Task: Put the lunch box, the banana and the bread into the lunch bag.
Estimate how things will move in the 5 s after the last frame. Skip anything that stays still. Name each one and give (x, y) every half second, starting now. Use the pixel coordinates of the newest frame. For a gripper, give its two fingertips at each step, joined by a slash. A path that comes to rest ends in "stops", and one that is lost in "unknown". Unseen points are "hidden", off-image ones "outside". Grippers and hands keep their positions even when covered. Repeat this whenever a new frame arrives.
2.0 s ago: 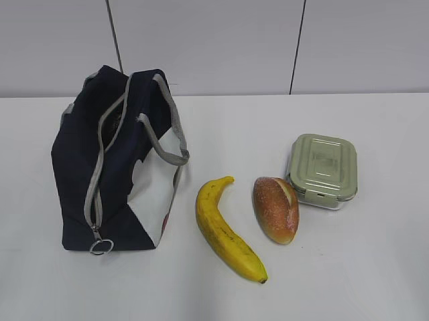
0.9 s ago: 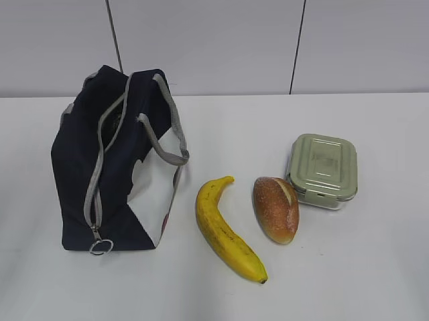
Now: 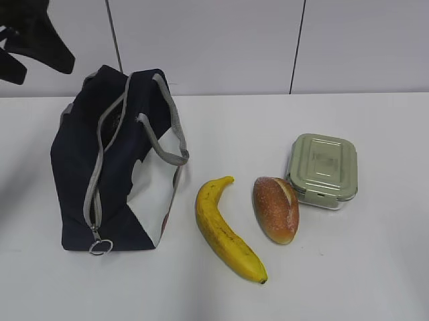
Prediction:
robot's left gripper: (28, 75)/(65, 66) (65, 98)/(94, 93) (81, 101)/(83, 100) (87, 99)/(87, 99) (88, 99)/(88, 99) (89, 99)/(89, 99) (91, 98)/(91, 98) (93, 98)/(93, 98) stops
robot's right gripper: outside outside outside outside outside outside outside (411, 176)/outside (359, 160)/(386, 167) (379, 155)/(402, 164) (371, 161)/(392, 169)

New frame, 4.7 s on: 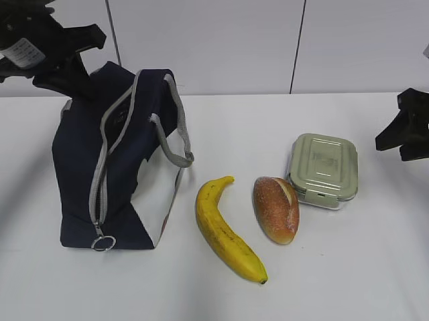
navy lunch bag: (118, 160) (119, 160) (119, 160) (120, 160) (120, 160) (120, 160) (120, 160) (122, 159) (126, 156) (129, 155) (131, 154)
green-lidded lunch box: (322, 171) (322, 171) (322, 171) (322, 171) (321, 171) (319, 171) (317, 171) (321, 151) (318, 112) (262, 104) (207, 95)
robot's left gripper: (94, 97)/(94, 97) (96, 97)/(96, 97) (96, 97)/(96, 97) (97, 96)/(97, 96) (98, 96)/(98, 96) (98, 96)/(98, 96) (98, 96)/(98, 96) (103, 94)/(103, 94) (109, 91)/(109, 91) (116, 84)/(116, 84) (120, 81)/(120, 81)
robot's right gripper: (381, 150)/(403, 157) (360, 168)/(383, 178) (350, 164)/(375, 177) (345, 167)/(365, 181) (337, 171)/(355, 187) (333, 172)/(348, 187) (333, 172)/(342, 184) (335, 149)/(345, 161) (339, 104)/(349, 117) (274, 53)/(286, 70) (212, 57)/(227, 74)

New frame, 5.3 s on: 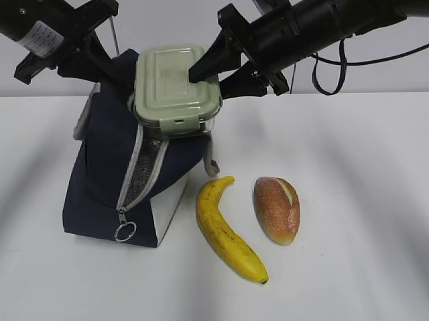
green-lidded lunch box: (176, 91) (187, 117) (162, 125) (143, 138) (135, 150) (135, 158) (137, 165) stops
robot's left gripper: (120, 81)/(120, 81) (121, 81)/(121, 81) (121, 81)/(121, 81) (120, 81)/(120, 81) (111, 85)/(111, 85) (109, 86)/(109, 86) stops
robot's right gripper: (199, 79)/(215, 93) (202, 106)/(221, 115) (167, 118)/(188, 125) (139, 133)/(161, 141) (135, 138)/(156, 146) (135, 145)/(157, 152) (136, 131)/(164, 135) (169, 85)/(196, 83) (202, 61)/(233, 56) (248, 159)/(277, 146) (236, 196)/(263, 182)

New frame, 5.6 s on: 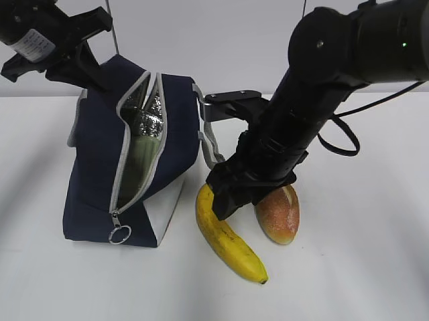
yellow banana: (226, 231) (226, 231) (226, 231) (225, 231) (225, 231) (236, 237) (252, 219) (266, 183) (199, 158) (151, 144) (139, 153)
robot's right gripper: (223, 210)/(249, 196) (210, 209)/(237, 191) (208, 229)/(234, 211) (206, 236)/(231, 220) (208, 241)/(226, 229) (219, 246)/(235, 235) (240, 254)/(257, 241) (250, 197)/(269, 184) (157, 112)/(180, 108) (138, 138)/(158, 135) (138, 125)/(161, 125)

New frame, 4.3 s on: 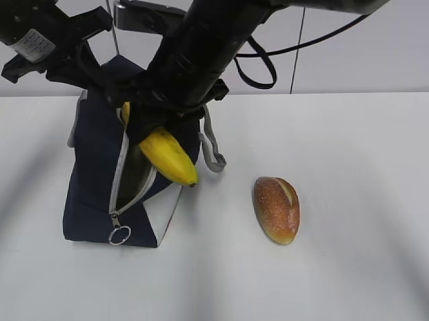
yellow banana: (154, 143) (144, 149) (131, 159) (128, 162) stops
brown bread roll: (277, 210) (277, 210) (277, 210) (277, 210) (277, 210) (277, 210) (277, 210) (276, 210) (275, 210) (274, 208) (251, 192)
robot's right gripper: (141, 131)/(162, 127) (140, 129)/(160, 128) (137, 124)/(171, 123) (168, 107)/(201, 99) (225, 93)/(259, 79) (286, 164)/(322, 155) (283, 195)/(321, 189) (270, 210)/(306, 205) (256, 205)/(290, 202) (260, 205)/(284, 202) (263, 164)/(287, 161)

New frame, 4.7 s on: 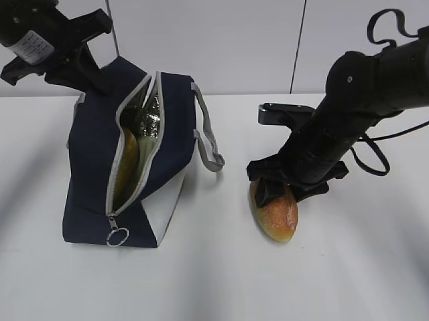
navy lunch bag: (129, 154) (130, 154) (130, 154) (131, 154) (131, 154) (131, 154) (131, 154) (131, 154) (136, 151) (154, 138) (176, 122)
yellow banana: (127, 162) (127, 163) (126, 164) (126, 165) (126, 167) (126, 167) (126, 167) (126, 167) (131, 165) (152, 158) (177, 146)
brown bread roll: (273, 207) (233, 180) (192, 153) (152, 125) (145, 143) (145, 144) (145, 144) (145, 144) (151, 145) (168, 147) (191, 136)
robot's left gripper: (107, 91)/(107, 91) (107, 91)/(107, 91) (108, 88)/(108, 88) (109, 88)/(109, 88) (109, 88)/(109, 88) (109, 88)/(109, 88) (109, 89)/(109, 89) (109, 89)/(109, 89) (109, 89)/(109, 89) (125, 76)/(125, 76) (140, 62)/(140, 62)
robot's right gripper: (261, 203)/(285, 200) (249, 113)/(274, 113) (189, 69)/(215, 80) (143, 108)/(171, 115) (137, 103)/(175, 110) (175, 89)/(208, 91) (195, 95)/(224, 99) (184, 116)/(206, 122) (193, 120)/(193, 120) (205, 92)/(205, 92) (227, 76)/(228, 76)

